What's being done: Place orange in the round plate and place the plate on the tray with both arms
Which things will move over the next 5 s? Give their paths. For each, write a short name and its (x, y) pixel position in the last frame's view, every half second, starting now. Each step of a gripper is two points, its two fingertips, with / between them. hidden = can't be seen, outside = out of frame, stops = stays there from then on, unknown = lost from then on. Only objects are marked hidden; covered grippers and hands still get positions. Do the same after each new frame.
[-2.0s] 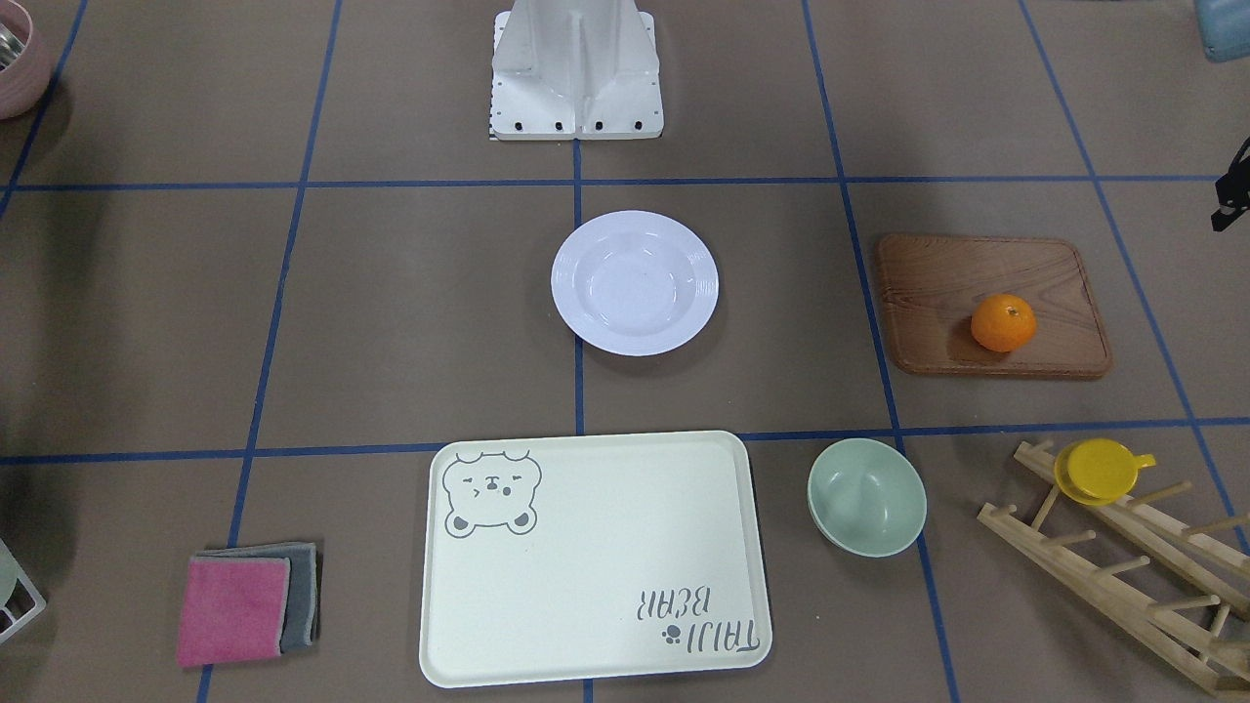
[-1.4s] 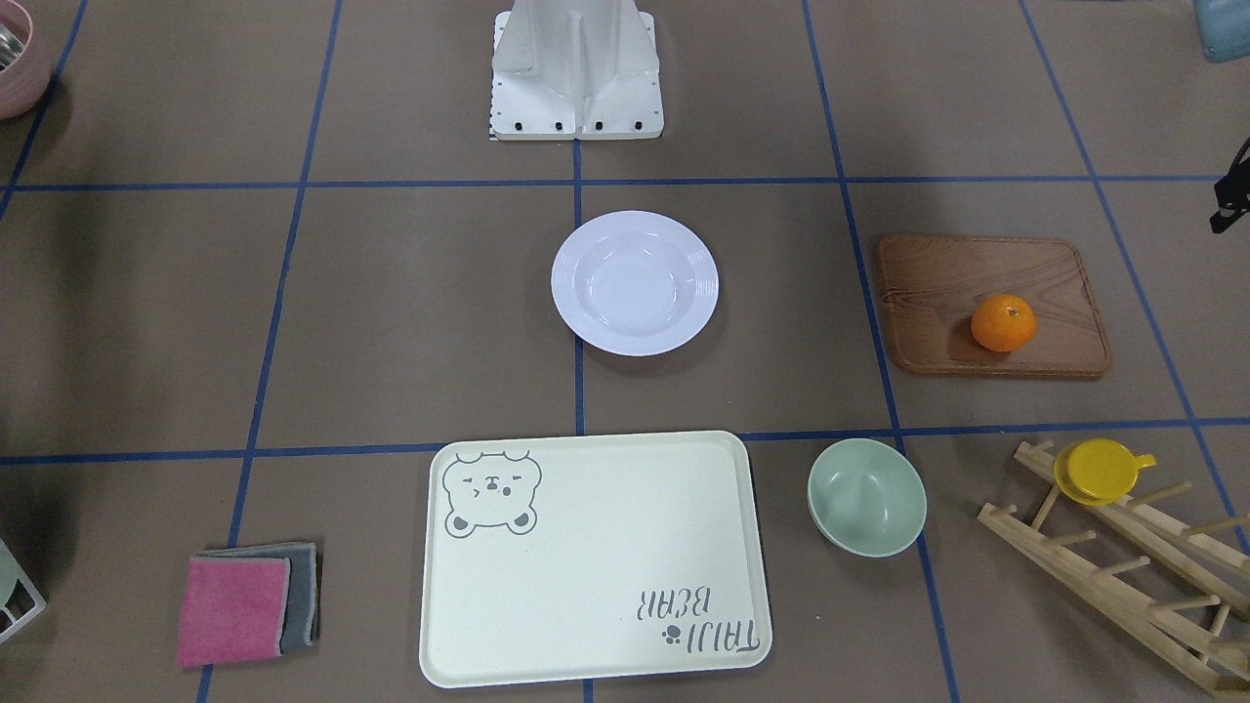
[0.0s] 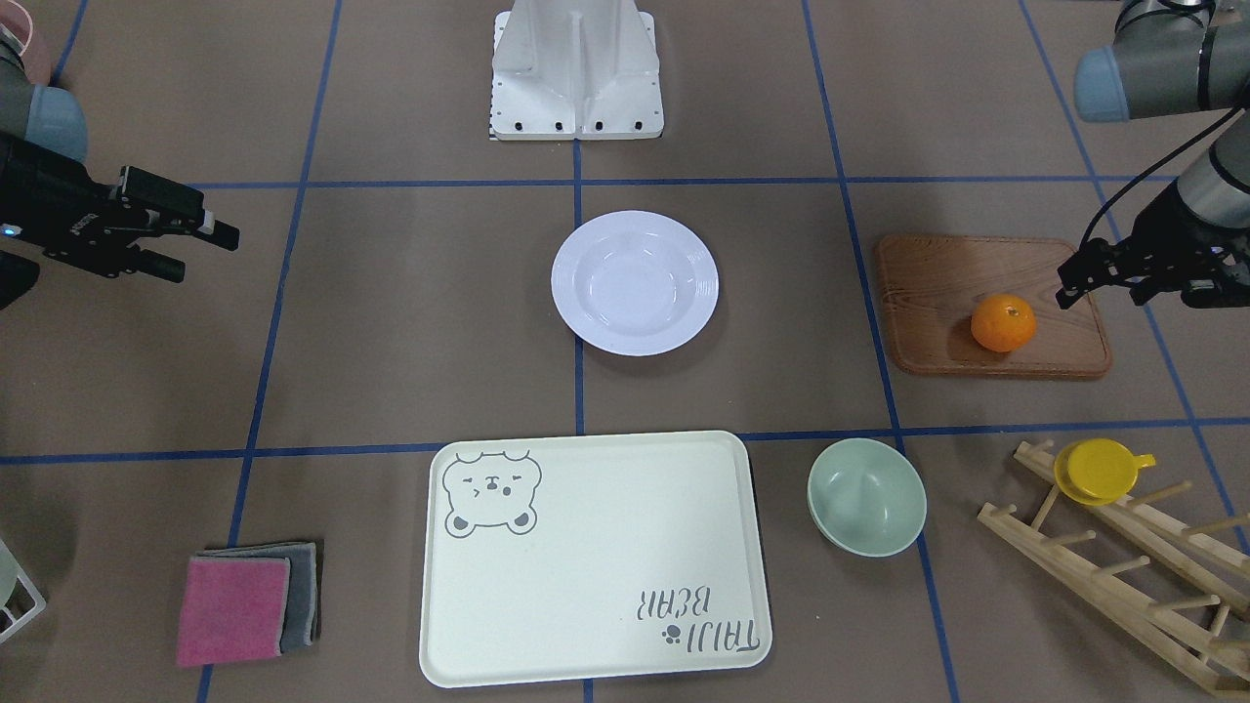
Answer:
orange: (1004, 324) (1004, 324) (1004, 324) (1004, 324) (1002, 324) (994, 322) (956, 315) (841, 295) (727, 275) (698, 273) (670, 271)
robot's left gripper: (1132, 300)/(1062, 302) (1098, 314)/(1032, 318) (1074, 322)/(1009, 328) (1052, 328)/(991, 333) (1041, 331)/(982, 337) (1018, 329)/(964, 334) (998, 323)/(949, 327) (892, 312)/(841, 320) (750, 278)/(697, 283) (703, 252)/(650, 253) (702, 254)/(647, 255)
robot's right gripper: (241, 242)/(190, 274) (365, 247)/(321, 274) (400, 246)/(358, 272) (415, 242)/(372, 269) (413, 243)/(374, 271) (419, 243)/(381, 272) (468, 234)/(430, 262) (534, 218)/(497, 246) (547, 245)/(509, 271) (561, 258)/(522, 281) (585, 261)/(545, 283)

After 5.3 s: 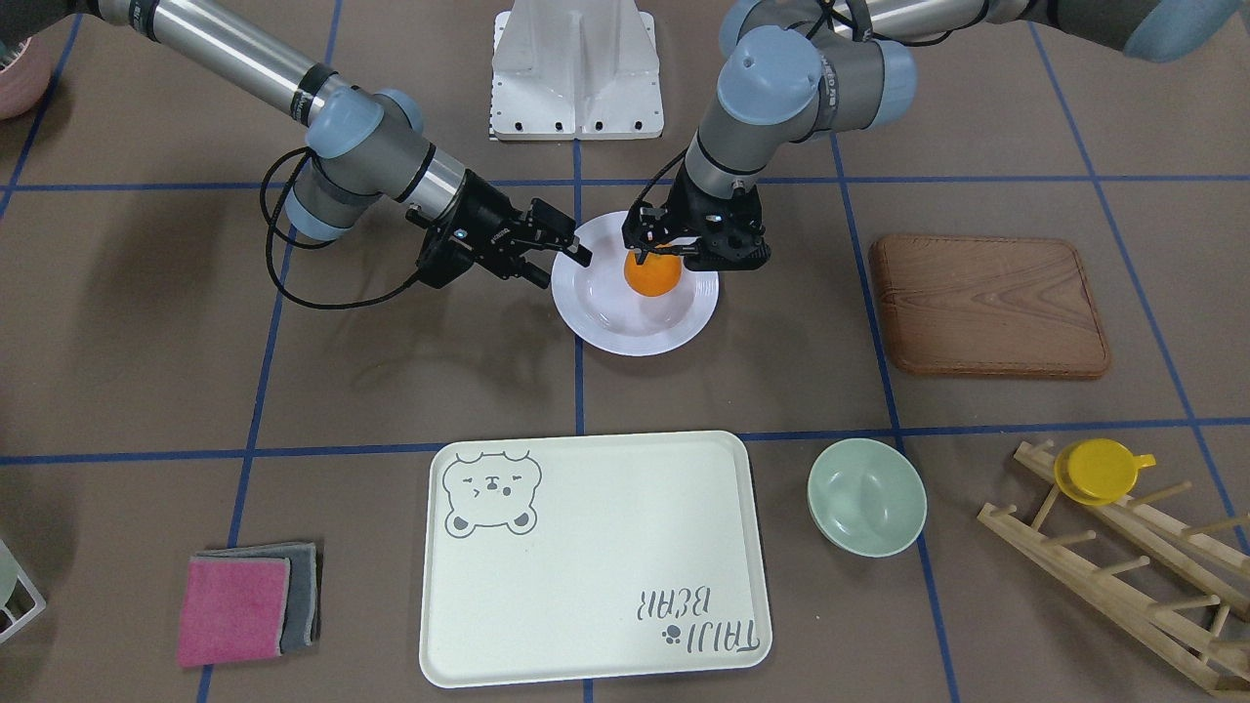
orange: (654, 269) (647, 276) (648, 282) (668, 284) (687, 287) (677, 354) (650, 454) (622, 514) (600, 537) stops
white round plate: (635, 283) (635, 283) (638, 282) (650, 279) (662, 275) (650, 336) (628, 430) (603, 488) (582, 512) stops
robot's left gripper: (705, 256)/(646, 256) (706, 256)/(643, 256) (709, 258)/(646, 257) (734, 271)/(668, 267) (796, 279)/(727, 268) (867, 294)/(795, 280) (895, 303)/(823, 287) (898, 303)/(825, 288) (899, 303)/(827, 288) (901, 303)/(829, 289) (978, 317)/(904, 298)
robot's right gripper: (588, 261)/(549, 283) (590, 267)/(553, 287) (597, 271)/(563, 288) (595, 269)/(590, 272) (600, 261)/(599, 262) (589, 280)/(588, 281) (567, 378)/(567, 379) (550, 443)/(548, 443) (546, 450)/(531, 446) (532, 428)/(474, 415) (419, 376)/(340, 378)

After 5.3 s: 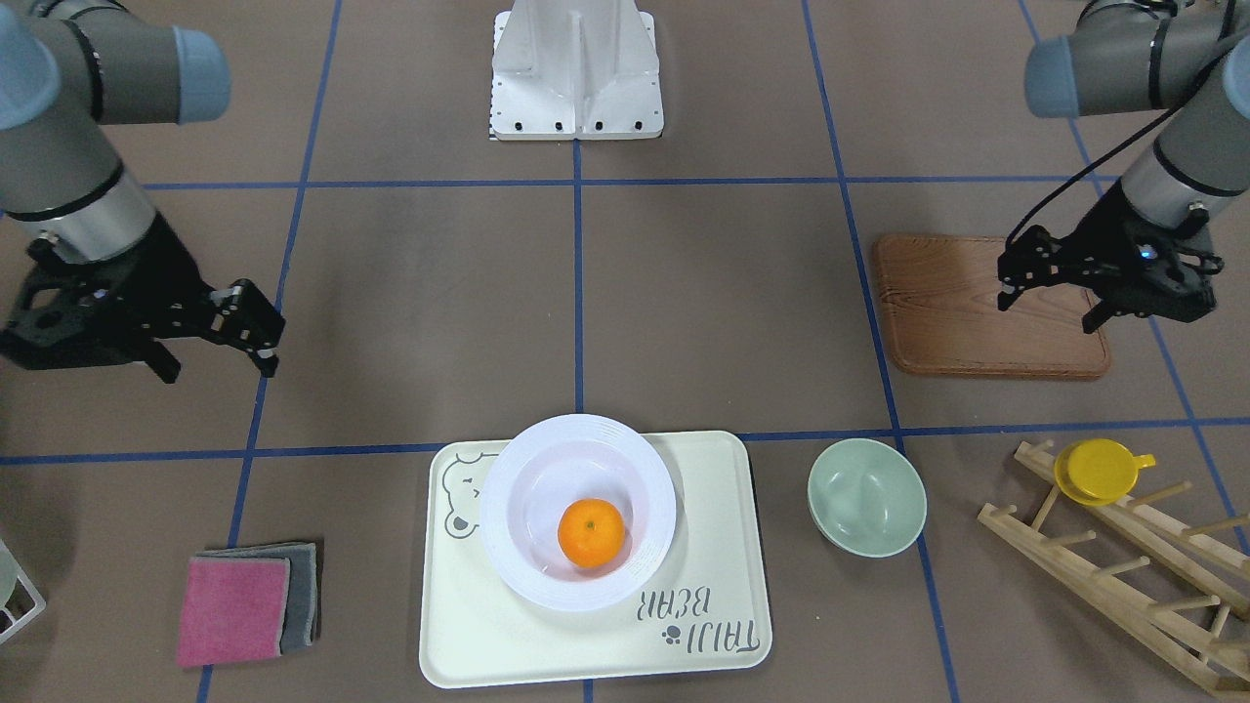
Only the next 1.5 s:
robot's left gripper: (1079, 326)/(1002, 304) (1240, 323)/(1158, 301) outside/(1226, 305) outside/(1244, 300)
robot's right gripper: (278, 370)/(187, 377) (23, 361)/outside outside outside

